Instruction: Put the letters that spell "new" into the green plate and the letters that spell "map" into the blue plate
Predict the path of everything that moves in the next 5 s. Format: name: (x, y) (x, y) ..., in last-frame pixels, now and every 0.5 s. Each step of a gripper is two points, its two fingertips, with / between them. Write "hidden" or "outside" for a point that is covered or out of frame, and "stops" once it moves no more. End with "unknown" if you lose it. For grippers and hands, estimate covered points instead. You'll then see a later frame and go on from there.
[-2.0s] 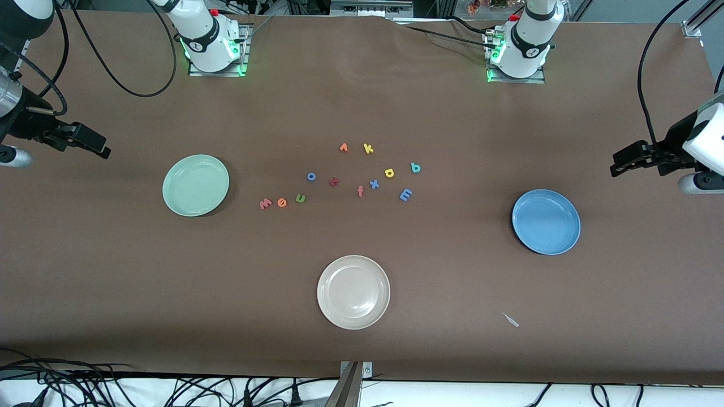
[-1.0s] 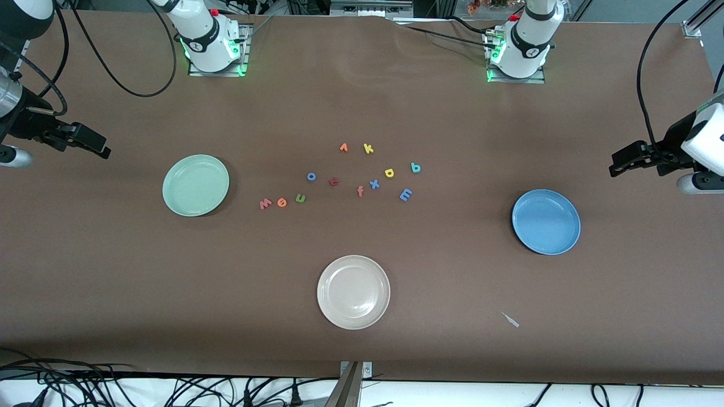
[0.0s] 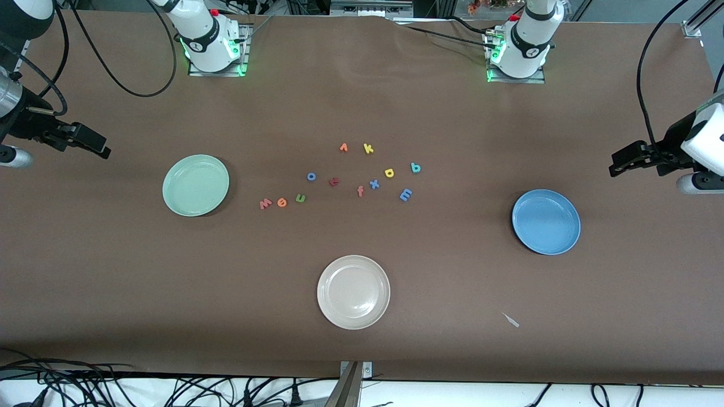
robot's left gripper: (612, 172)/(657, 171) (612, 172)/(657, 171) (612, 172)/(656, 171) (602, 176)/(645, 176) (531, 186)/(571, 191) (447, 176)/(481, 182) (408, 167)/(438, 167) (399, 168)/(426, 166) (403, 171)/(425, 169) (408, 168)/(425, 167) (410, 168)/(420, 167)
robot's right gripper: (67, 148)/(106, 154) (67, 148)/(106, 155) (68, 148)/(107, 155) (117, 162)/(152, 175) (200, 185)/(227, 204) (246, 190)/(266, 211) (257, 199)/(268, 213) (261, 202)/(268, 213) stops

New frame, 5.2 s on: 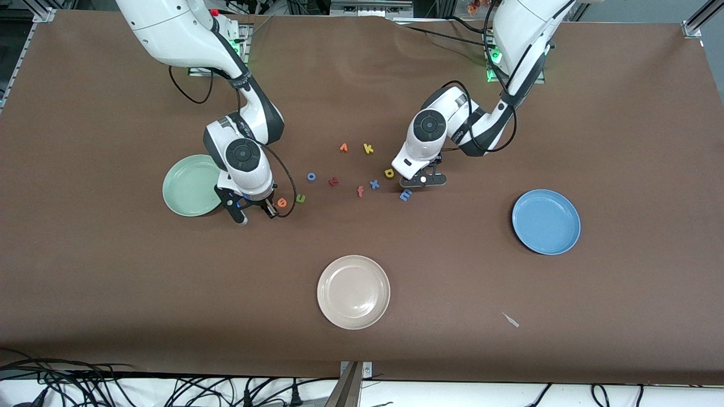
red letter w: (265, 203) hidden hidden hidden hidden (201, 181) hidden hidden (201, 181) stops
robot's left gripper: (411, 168)/(419, 167) (436, 174)/(446, 174) (505, 200)/(514, 203) (535, 217)/(546, 222) (509, 213)/(536, 229) (452, 199)/(478, 217) (407, 193)/(433, 208) (397, 191)/(422, 206) (396, 190)/(419, 204) (398, 192)/(415, 202) (401, 195)/(409, 199)
robot's right gripper: (262, 203)/(269, 212) (264, 201)/(270, 211) (264, 204)/(268, 210) (219, 198)/(225, 204) (186, 180)/(192, 185) (190, 175)/(203, 186) (216, 180)/(236, 201) (266, 192)/(280, 215) (276, 192)/(288, 213) (280, 201)/(284, 208) (264, 203)/(268, 210)

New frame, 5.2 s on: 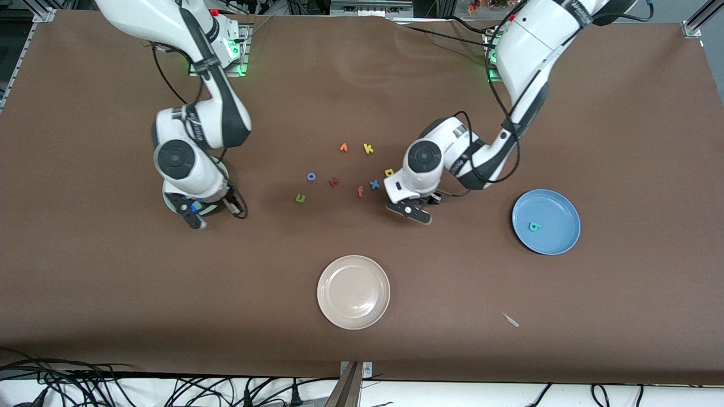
robot's left gripper: (411, 197)/(419, 200) (485, 212)/(493, 217) (542, 212)/(549, 218) (514, 207)/(536, 224) (446, 193)/(476, 201) (401, 178)/(431, 176) (379, 168)/(407, 162) (381, 170)/(404, 165) (383, 173)/(402, 169) (380, 170)/(397, 166) (383, 171)/(396, 168)
robot's right gripper: (232, 199)/(238, 206) (202, 190)/(208, 195) (200, 182)/(218, 199) (256, 187)/(277, 207) (279, 192)/(301, 207) (290, 193)/(307, 204) (295, 198)/(302, 202) (255, 200)/(263, 204) (203, 193)/(211, 196) (201, 183)/(221, 190) (175, 185)/(209, 193)

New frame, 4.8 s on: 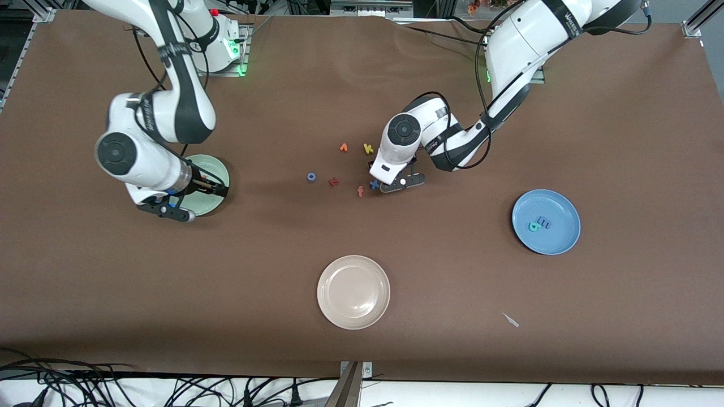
robot's left gripper: (382, 171)/(397, 167) (384, 171)/(392, 169) (386, 172)/(394, 170) (421, 180)/(429, 180) (493, 193)/(502, 197) (539, 208)/(550, 216) (558, 209)/(589, 228) (583, 208)/(620, 223) (610, 192)/(651, 195) (606, 146)/(653, 149) (600, 146)/(645, 149)
robot's right gripper: (191, 183)/(221, 192) (133, 185)/(172, 189) (60, 164)/(103, 165) (23, 124)/(68, 128) (49, 133)/(93, 135) stops

